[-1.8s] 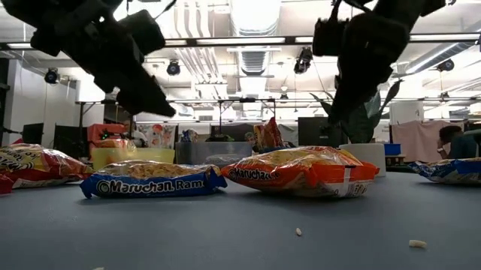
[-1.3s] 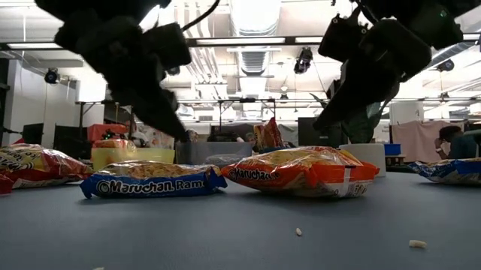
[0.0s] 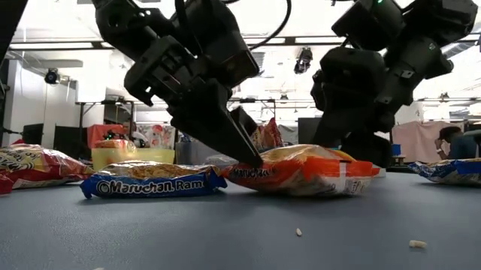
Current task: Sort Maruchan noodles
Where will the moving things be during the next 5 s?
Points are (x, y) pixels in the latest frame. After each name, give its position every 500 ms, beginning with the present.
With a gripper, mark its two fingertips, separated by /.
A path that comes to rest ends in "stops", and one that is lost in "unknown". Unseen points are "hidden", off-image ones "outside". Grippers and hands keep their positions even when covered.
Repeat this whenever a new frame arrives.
orange chicken ramen packet: (301, 170) (293, 168) (286, 166) (283, 166) (278, 161) (272, 152) (266, 141) (260, 130) (260, 131) (254, 127) (212, 100)
blue soy sauce ramen packet: (153, 180) (144, 180) (133, 180) (129, 180) stops
robot's left gripper: (255, 163)/(249, 159) (242, 180)/(236, 176) (247, 175)/(241, 170) (250, 170)/(244, 165) (249, 166)/(244, 160) (235, 81)/(229, 74) (220, 92)/(219, 87) (241, 109)/(242, 96) (254, 121)/(256, 110) (254, 118)/(255, 113) (215, 90)/(217, 86)
robot's right gripper: (315, 154)/(327, 179) (288, 124)/(298, 159) (274, 132)/(281, 163) (273, 129)/(279, 159) (274, 137)/(277, 151) (266, 106)/(266, 109) (265, 101)/(265, 101) (265, 102)/(265, 102) (265, 103)/(265, 103) (265, 98)/(264, 101) (280, 40)/(281, 45)

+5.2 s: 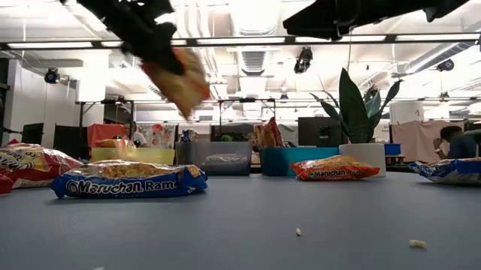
orange chicken ramen packet: (178, 79) (136, 94) (142, 116) (148, 135) (152, 143) (156, 149) (160, 149) stops
robot's left gripper: (177, 72)/(182, 73) (135, 87)/(142, 89) (139, 113)/(145, 115) (147, 127)/(153, 129) (152, 136)/(159, 137) (153, 135)/(163, 136) (161, 134)/(174, 135) (166, 118)/(178, 118) (191, 94)/(199, 91) (214, 48)/(209, 45) (200, 53)/(193, 55)
robot's right gripper: (283, 27)/(286, 33) (278, 34)/(284, 37) (278, 37)/(283, 40) (278, 40)/(283, 42) (278, 42)/(283, 44) (278, 42)/(283, 43) (278, 42)/(283, 43) (278, 43)/(284, 44) (279, 44)/(284, 47) (301, 12)/(290, 45) (342, 60)/(347, 97)

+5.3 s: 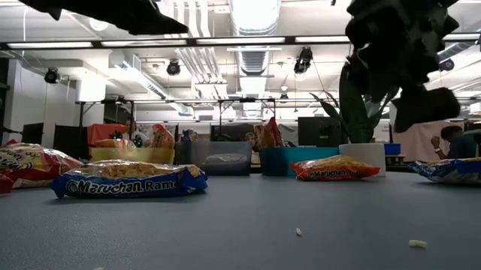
blue soy sauce ramen packet: (129, 180) (129, 180) (129, 180) (129, 180) (129, 180) (129, 180) (129, 180) (129, 177) (128, 172) (127, 168) (129, 166)
robot's left gripper: (188, 30)/(186, 30) (186, 27)/(184, 26) (188, 28)/(187, 28) (189, 30)/(188, 29) (189, 33)/(188, 32) (175, 68)/(172, 62) (107, 132)/(92, 126) (85, 179)/(82, 179) (81, 186)/(79, 186) (82, 187)/(80, 187) (88, 185)/(86, 185)
robot's right gripper: (378, 102)/(398, 129) (374, 93)/(394, 111) (369, 117)/(386, 129) (329, 117)/(337, 124) (304, 150)/(300, 148) (213, 140)/(215, 140) (199, 138)/(209, 146) (194, 132)/(214, 154) (187, 130)/(211, 156) (171, 139)/(193, 171) (170, 112)/(191, 146)

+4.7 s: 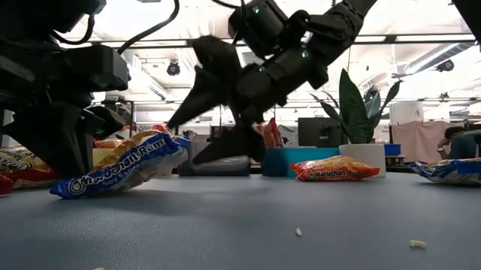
blue soy sauce ramen packet: (126, 166) (131, 167) (136, 166) (139, 165) (142, 163) (146, 160) (152, 156) (174, 134) (214, 85) (215, 98) (213, 118)
robot's left gripper: (84, 187)/(82, 187) (91, 184)/(89, 184) (97, 182)/(96, 182) (106, 179)/(105, 179) (110, 177)/(108, 177) (112, 174)/(110, 174) (112, 137)/(110, 137) (144, 55)/(143, 55) (141, 33)/(141, 33) (139, 38)/(139, 38) (139, 38)/(139, 39)
robot's right gripper: (172, 127)/(193, 159) (165, 125)/(186, 158) (161, 131)/(183, 164) (158, 126)/(179, 160) (161, 132)/(176, 156) (165, 128)/(174, 144) (169, 133)/(175, 143) (188, 111)/(192, 119) (227, 70)/(231, 74) (228, 80)/(233, 83) (217, 107)/(223, 107)

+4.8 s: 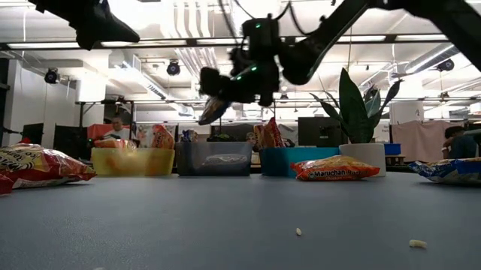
blue soy sauce ramen packet: (216, 106) (210, 137) (207, 151) (207, 155) (210, 155) (216, 156) (220, 156) stops
robot's left gripper: (139, 38)/(139, 39) (139, 38)/(139, 39) (139, 38)/(139, 39) (139, 38)/(139, 39) (139, 38)/(139, 39) (139, 38)/(139, 39) (139, 38)/(139, 39) (139, 38)/(139, 39) (140, 37)/(140, 37) (146, 31)/(146, 32) (161, 45)/(161, 45)
robot's right gripper: (221, 96)/(226, 97) (210, 120)/(216, 119) (203, 131)/(209, 130) (198, 132)/(206, 131) (190, 127)/(204, 123) (193, 106)/(202, 104) (212, 128)/(212, 128) (221, 140)/(221, 140) (221, 86)/(221, 86) (273, 100)/(273, 100) (339, 146)/(339, 146)

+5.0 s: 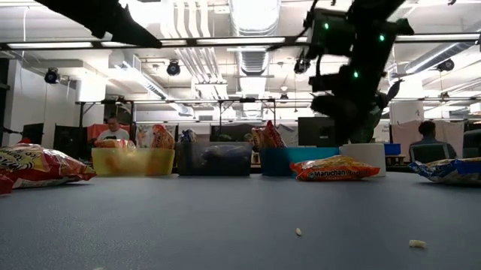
orange chicken ramen packet: (335, 169) (283, 171) (246, 173) (237, 173) (237, 173) (238, 170) (239, 168) (239, 167) (241, 164) (226, 119) (184, 86)
robot's left gripper: (161, 45)/(161, 45) (169, 50)/(170, 50) (177, 62)/(177, 61) (185, 116)/(187, 108) (201, 165)/(216, 141) (197, 169)/(213, 143) (209, 169)/(225, 142) (228, 163)/(239, 143) (230, 159)/(234, 151) (230, 96)/(232, 88) (167, 71)/(171, 68)
robot's right gripper: (339, 146)/(339, 146) (328, 168)/(328, 168) (270, 125)/(270, 125) (294, 151)/(294, 151) (275, 149)/(275, 149) (277, 195)/(277, 195) (275, 194)/(275, 194) (275, 193)/(275, 193) (269, 167)/(271, 169) (280, 89)/(282, 97) (290, 36)/(292, 43)

